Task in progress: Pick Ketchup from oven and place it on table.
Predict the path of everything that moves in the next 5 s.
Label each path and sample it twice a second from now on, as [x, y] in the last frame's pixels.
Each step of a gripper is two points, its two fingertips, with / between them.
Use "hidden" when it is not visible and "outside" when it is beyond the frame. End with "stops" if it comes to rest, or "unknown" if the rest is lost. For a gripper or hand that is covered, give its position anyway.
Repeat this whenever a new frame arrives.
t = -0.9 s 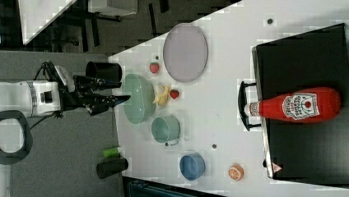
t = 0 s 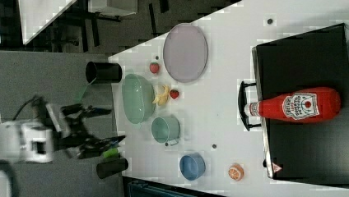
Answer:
red ketchup bottle: [297, 106] [297, 106] [297, 106] [294, 102] [283, 97] [235, 91] [186, 85] [177, 91] [194, 103] [208, 112] [211, 110]
black robot gripper: [111, 111]/[125, 137] [188, 110]/[196, 143] [265, 109]/[266, 150] [294, 97]/[295, 140] [283, 81]/[288, 119] [232, 75]/[243, 109] [180, 69]/[197, 100] [170, 77]/[188, 102] [188, 94]/[203, 112] [195, 104]/[208, 117] [158, 86]/[174, 102]

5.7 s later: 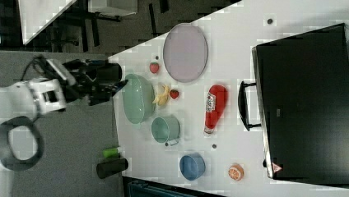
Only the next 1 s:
black robot gripper: [108, 63]/[128, 81] [110, 77]/[126, 98] [112, 90]/[123, 115]

